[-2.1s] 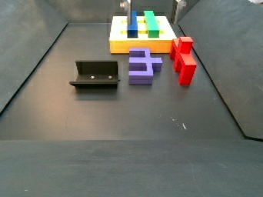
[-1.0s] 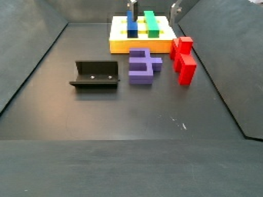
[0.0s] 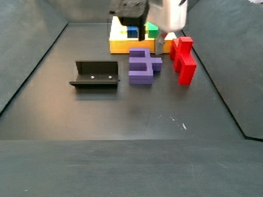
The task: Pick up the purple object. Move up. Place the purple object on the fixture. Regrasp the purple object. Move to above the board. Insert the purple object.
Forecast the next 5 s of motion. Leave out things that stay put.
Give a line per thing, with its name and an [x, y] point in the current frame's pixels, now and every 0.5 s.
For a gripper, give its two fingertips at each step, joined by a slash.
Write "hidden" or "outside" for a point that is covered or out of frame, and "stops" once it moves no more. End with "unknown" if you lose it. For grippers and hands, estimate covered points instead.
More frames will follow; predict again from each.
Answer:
purple three-pronged block: [143, 66] [143, 66] [143, 66] [143, 66] [143, 66] [143, 66] [143, 66] [143, 66] [143, 66] [143, 65] [144, 58]
gripper: [141, 39]/[157, 52] [146, 47]/[153, 61] [155, 50]/[156, 64] [161, 54]/[162, 68] [158, 56]/[160, 70] [154, 57]/[156, 72] [152, 58]/[155, 73] [153, 62]/[154, 68] [153, 61]/[154, 67] [154, 64]/[155, 70] [156, 52]/[157, 58]

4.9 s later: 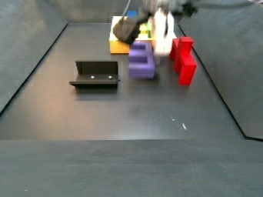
purple three-pronged block: [144, 60] [141, 51] [128, 44] [117, 44] [111, 45] [108, 47] [106, 46] [108, 44] [110, 41] [113, 44] [109, 48]
gripper: [155, 56]/[156, 62] [152, 48]/[153, 54] [141, 39]/[143, 45] [128, 37]/[131, 44] [117, 36]/[122, 44] [113, 37]/[119, 45] [113, 34]/[121, 43] [112, 32]/[123, 40] [110, 30]/[123, 34] [108, 33]/[121, 34] [100, 35]/[113, 34]

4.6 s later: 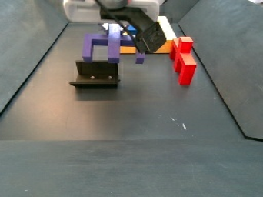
purple three-pronged block: [114, 44] [108, 49] [102, 55] [97, 60] [92, 65] [92, 67] stops
gripper: [107, 34]/[120, 34] [99, 35]/[112, 34] [92, 42]/[105, 40] [87, 46]/[101, 44] [84, 51]/[97, 49] [78, 51]/[107, 48] [75, 41]/[104, 36] [74, 39]/[103, 32] [71, 40]/[100, 31] [66, 35]/[98, 28] [68, 25]/[101, 20]

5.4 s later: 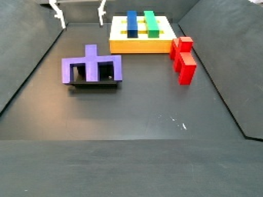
purple three-pronged block: [92, 67] [92, 67] [91, 67] [90, 67] [90, 65] [90, 65] [88, 64] [81, 39] [72, 4] hidden hidden
gripper: [65, 29]/[100, 25] [70, 38]/[101, 37] [72, 48]/[103, 46] [75, 54]/[104, 53] [83, 52]/[96, 51] [83, 53]/[97, 52] [81, 52]/[95, 51] [73, 28]/[88, 27] outside outside outside

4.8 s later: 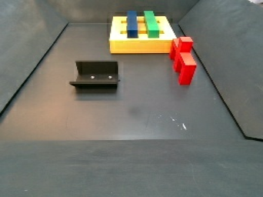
purple three-pronged block: hidden hidden hidden hidden hidden [137, 1] [140, 3] [141, 3] [141, 2] [140, 5] [140, 7]

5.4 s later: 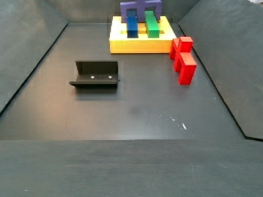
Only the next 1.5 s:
gripper: outside [135, 2]/[145, 1] [135, 1]/[145, 0] [134, 5]/[143, 5]

